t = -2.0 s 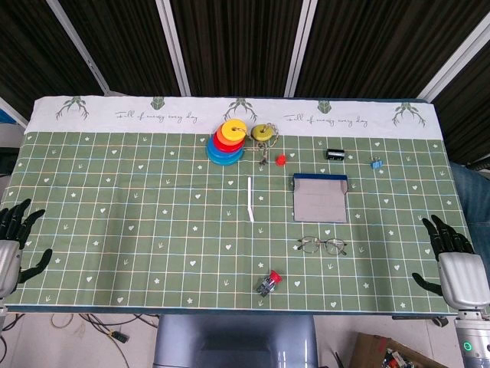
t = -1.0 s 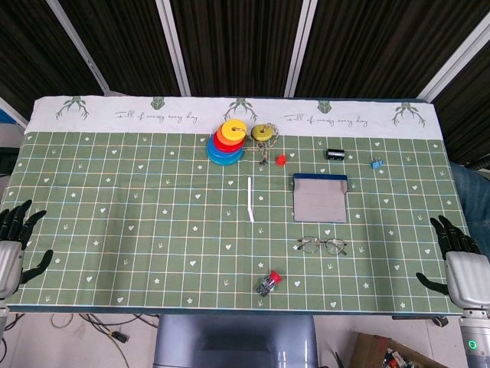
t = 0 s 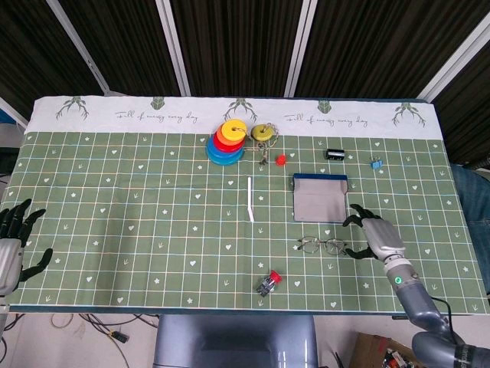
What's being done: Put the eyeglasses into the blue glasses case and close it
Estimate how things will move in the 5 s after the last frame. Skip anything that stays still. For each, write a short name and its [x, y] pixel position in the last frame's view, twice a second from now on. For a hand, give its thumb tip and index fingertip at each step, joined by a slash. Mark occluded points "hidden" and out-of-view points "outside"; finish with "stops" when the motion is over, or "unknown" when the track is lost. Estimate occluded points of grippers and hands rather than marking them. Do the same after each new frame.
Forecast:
wire-rimmed eyeglasses: [322, 246] [322, 246] [322, 246] [322, 245] [324, 243] [324, 241] [323, 231] [325, 209] [325, 198] [326, 195] [322, 190]
right robot hand: [345, 250]/[344, 225] [326, 245]/[327, 232] [324, 243]/[326, 236] [325, 243]/[326, 239] [323, 241]/[325, 238] [323, 239]/[325, 236] [323, 230]/[325, 227] [326, 209]/[328, 205] [324, 195]/[325, 192] [325, 193]/[327, 190] [320, 189]/[322, 186]

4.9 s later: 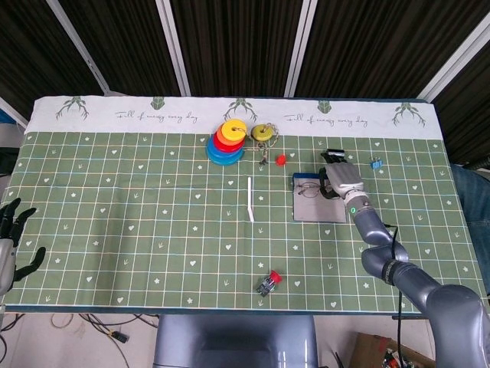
right robot hand: [321, 189]/[322, 186] [318, 189]/[318, 185] [318, 191]/[318, 186] [315, 196]/[316, 182] [320, 205]/[317, 184] [327, 216]/[318, 192] [326, 217]/[318, 194] [327, 213]/[318, 190] [328, 208]/[320, 185] [328, 205]/[321, 182] [324, 218]/[319, 183]

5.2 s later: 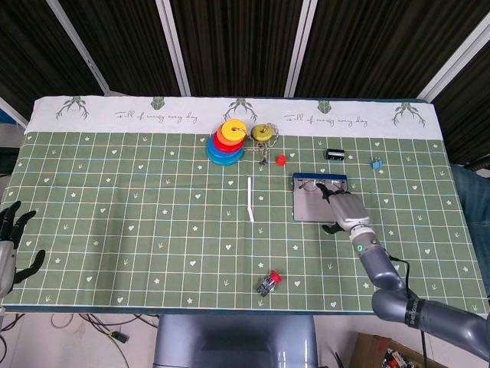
blue glasses case: [320, 198] [320, 198] [320, 198] [320, 198] [320, 198] [320, 198] [321, 196] [321, 191] [321, 185] stops
right robot hand: [322, 226]/[317, 185] [326, 227]/[319, 187] [322, 226]/[315, 189] [322, 225]/[316, 189] [322, 224]/[318, 189] [322, 222]/[318, 191] [322, 220]/[318, 193] [323, 215]/[319, 194] [324, 205]/[319, 191] [323, 199]/[319, 188] [320, 199]/[319, 193]

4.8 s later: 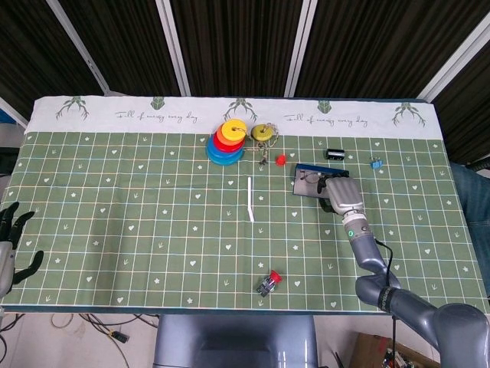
wire-rimmed eyeglasses: [323, 178] [323, 178] [321, 183] [314, 195] [309, 195] hidden hidden hidden hidden hidden hidden
blue glasses case: [321, 182] [321, 182] [318, 186] [312, 195] [308, 193] [307, 192] [310, 191] stops
right robot hand: [321, 199]/[319, 192] [318, 199]/[318, 195] [317, 200]/[317, 196] [315, 204]/[315, 199] [310, 198]/[309, 192] [311, 192]/[309, 182] [312, 189]/[311, 180] [313, 189]/[308, 177] [313, 192]/[307, 168] [314, 203]/[308, 177] [314, 202]/[310, 182]

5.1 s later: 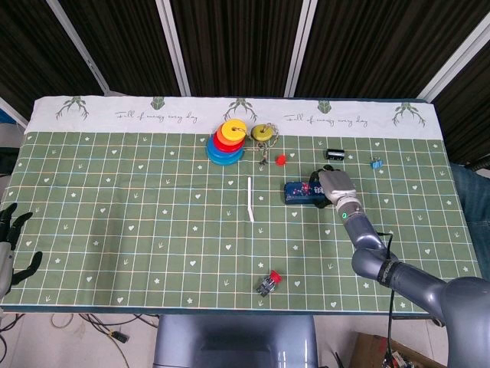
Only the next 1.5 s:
right robot hand: [314, 202]/[310, 182] [316, 204]/[310, 172] [341, 218]/[337, 173] [379, 255]/[384, 206]

